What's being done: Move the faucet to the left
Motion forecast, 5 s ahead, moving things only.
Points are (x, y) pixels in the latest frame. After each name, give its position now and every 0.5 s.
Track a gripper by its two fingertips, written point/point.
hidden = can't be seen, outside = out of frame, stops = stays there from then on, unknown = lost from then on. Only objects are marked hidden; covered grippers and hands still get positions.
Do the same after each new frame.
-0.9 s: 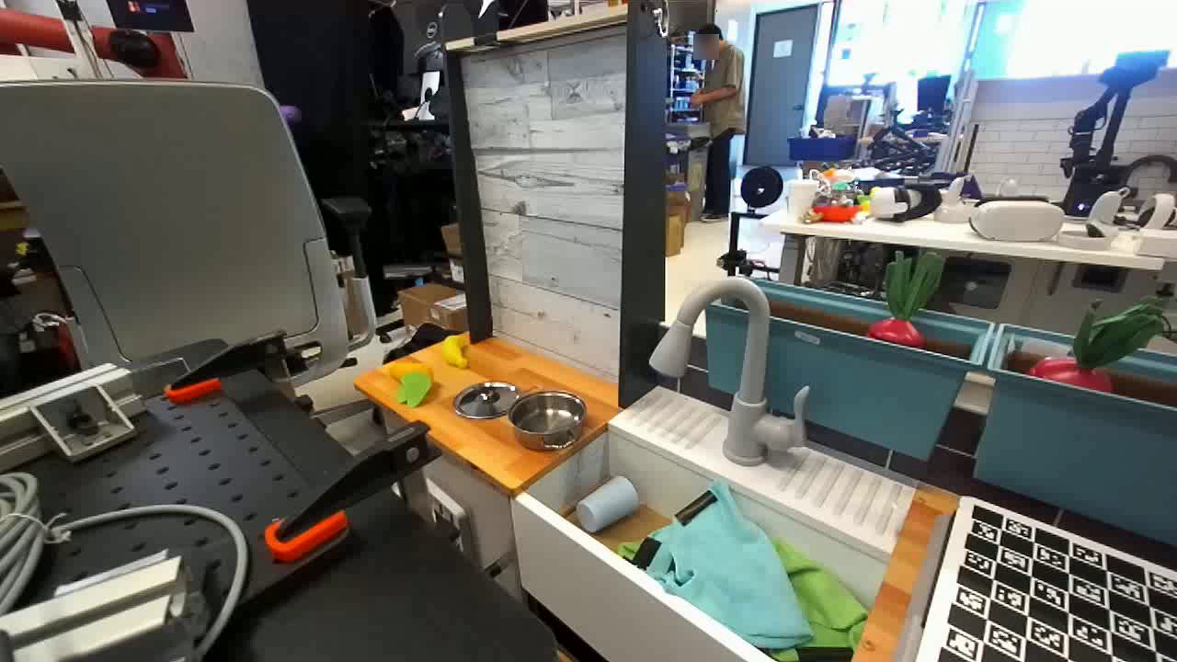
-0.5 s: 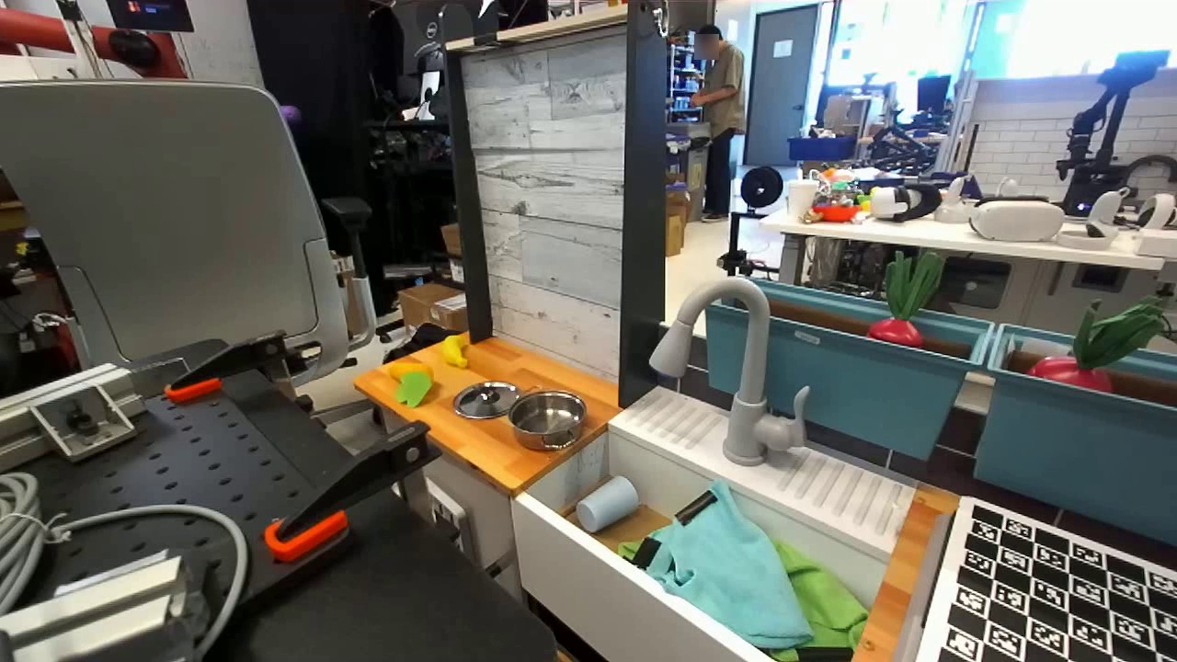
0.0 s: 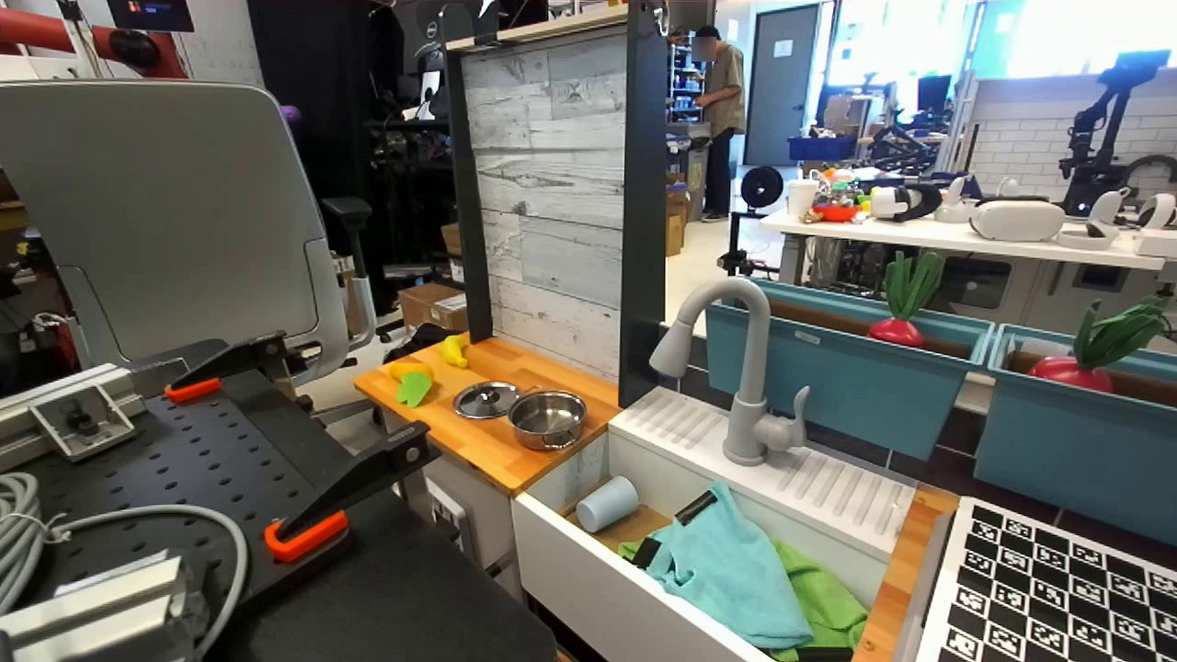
gripper: outside (490, 141)/(442, 150) (594, 243)/(548, 224) (662, 288)/(619, 260) (699, 328)/(660, 294) (690, 341)/(675, 325) (682, 337)/(673, 328) (683, 332)/(674, 323) (662, 298)/(642, 275) (671, 298)/(641, 266) (653, 296)/(620, 264)

